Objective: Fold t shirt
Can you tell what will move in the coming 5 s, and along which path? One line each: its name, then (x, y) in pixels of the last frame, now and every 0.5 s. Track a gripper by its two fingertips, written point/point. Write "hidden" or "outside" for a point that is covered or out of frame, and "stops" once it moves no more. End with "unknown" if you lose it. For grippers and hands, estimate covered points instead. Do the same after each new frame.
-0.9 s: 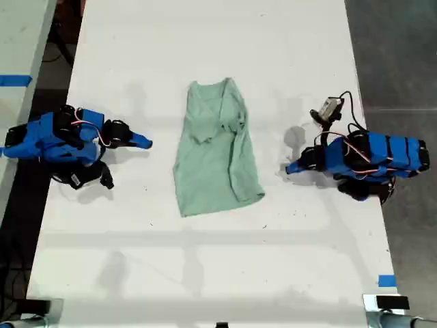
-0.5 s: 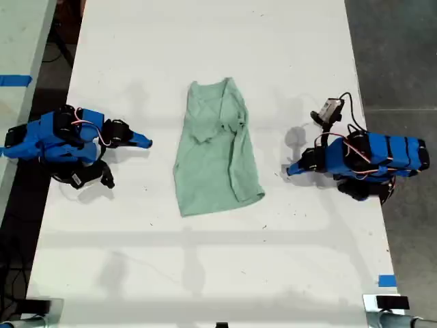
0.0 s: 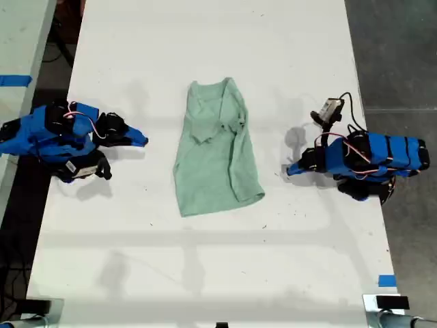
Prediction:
mint green t-shirt: (216, 153) (216, 153) (212, 154) (204, 154) (204, 153) (207, 150) (210, 148) stops
robot's left gripper: (146, 144)/(146, 144) (168, 173)/(178, 171) (180, 188)/(189, 185) (167, 184)/(168, 183) (185, 165)/(185, 165) (222, 175)/(224, 175) (205, 155)/(209, 155) (166, 145)/(166, 145) (154, 152)/(154, 152) stops

